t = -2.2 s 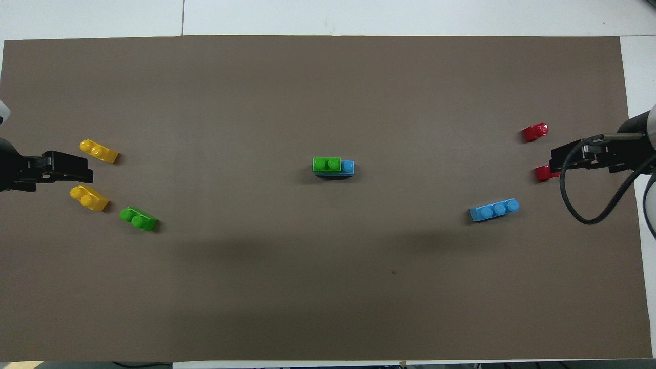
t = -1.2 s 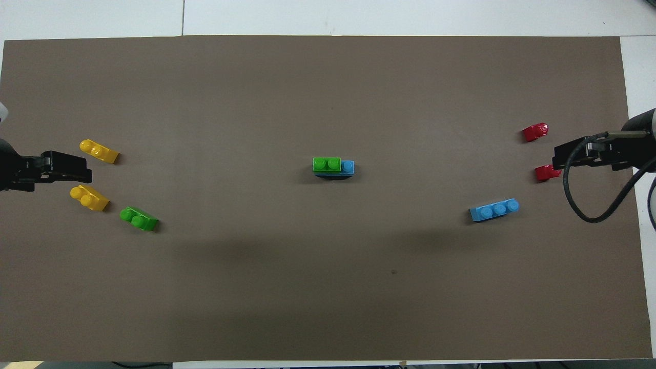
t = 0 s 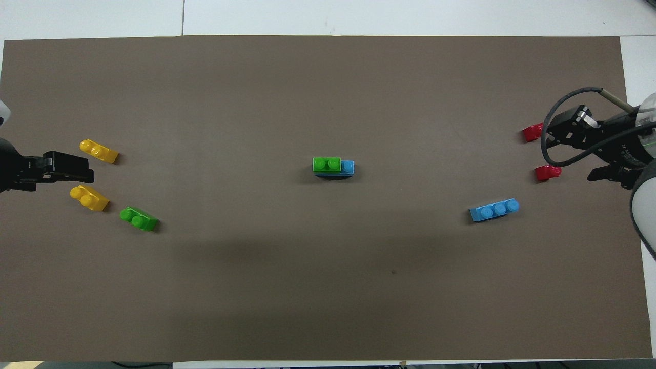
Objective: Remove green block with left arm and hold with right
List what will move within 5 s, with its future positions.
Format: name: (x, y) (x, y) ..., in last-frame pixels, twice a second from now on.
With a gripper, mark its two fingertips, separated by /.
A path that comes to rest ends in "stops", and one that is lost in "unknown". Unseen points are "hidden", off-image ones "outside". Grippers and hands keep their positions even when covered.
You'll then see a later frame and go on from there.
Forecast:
robot's left gripper: (87, 175)/(32, 183) (86, 178)/(31, 186) (86, 173)/(34, 193) (126, 152)/(97, 199) (173, 154)/(164, 206) (233, 156)/(233, 205) (282, 155)/(287, 199) (299, 149)/(306, 189) (308, 141)/(316, 179) (312, 142)/(321, 179) (313, 142)/(322, 179)
robot's right gripper: (591, 173)/(549, 143) (557, 183)/(529, 141) (537, 187)/(522, 140) (503, 186)/(490, 142) (466, 182)/(454, 140) (429, 179)/(419, 141) (409, 177)/(401, 141) (384, 177)/(379, 142) (365, 177)/(361, 143) (356, 178)/(352, 145) (350, 180)/(347, 148)

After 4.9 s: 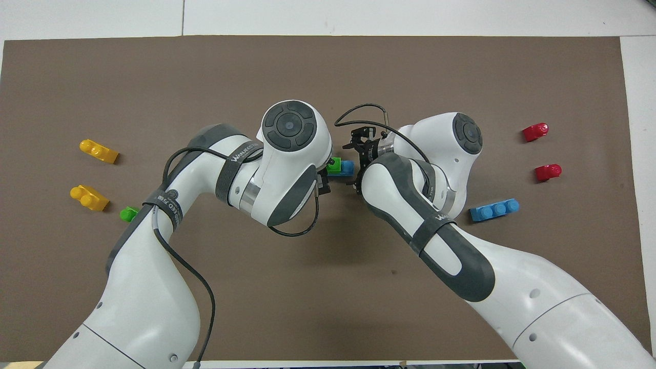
green block: (327, 164) (327, 164) (326, 163) hidden (323, 161) (305, 159) (270, 155) (202, 145) (152, 152) (139, 163) (147, 165)
long blue block: (334, 168) (334, 168) (332, 165) (329, 164) (329, 164) (330, 163) (334, 159) (377, 135) (450, 131) (479, 144) (480, 152)
robot's left gripper: (313, 142)/(322, 179) (315, 146)/(324, 182) (315, 147)/(325, 183) (315, 152)/(323, 182) (315, 157)/(318, 171) (307, 151)/(311, 166) (263, 147)/(264, 162) (191, 135)/(188, 149) (147, 143)/(141, 156) (137, 152)/(129, 164) (146, 155)/(138, 166)
robot's right gripper: (349, 181)/(346, 148) (347, 177)/(346, 151) (345, 170)/(344, 158) (342, 170)/(342, 157) (342, 170)/(341, 157) (342, 169)/(341, 157) (345, 166)/(344, 153) (392, 137)/(391, 123) (464, 135)/(461, 122) (486, 148)/(482, 135) (489, 154)/(485, 142)

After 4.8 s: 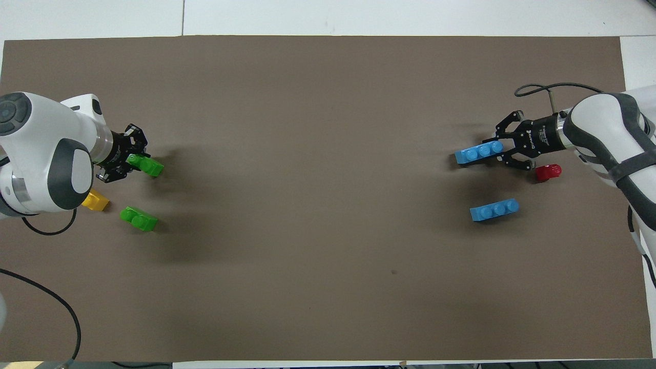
robot's left gripper: (144, 154)/(137, 165) (147, 154)/(139, 165) (153, 151)/(135, 171) (141, 136)/(113, 162) (117, 134)/(76, 151) (87, 154)/(36, 165) (76, 165)/(21, 173) stops
robot's right gripper: (487, 154)/(484, 142) (489, 154)/(486, 142) (488, 155)/(485, 141) (495, 158)/(488, 126) (524, 151)/(511, 116) (572, 141)/(545, 111) (585, 148)/(537, 132) (592, 143)/(540, 141) (602, 142)/(548, 142) stops

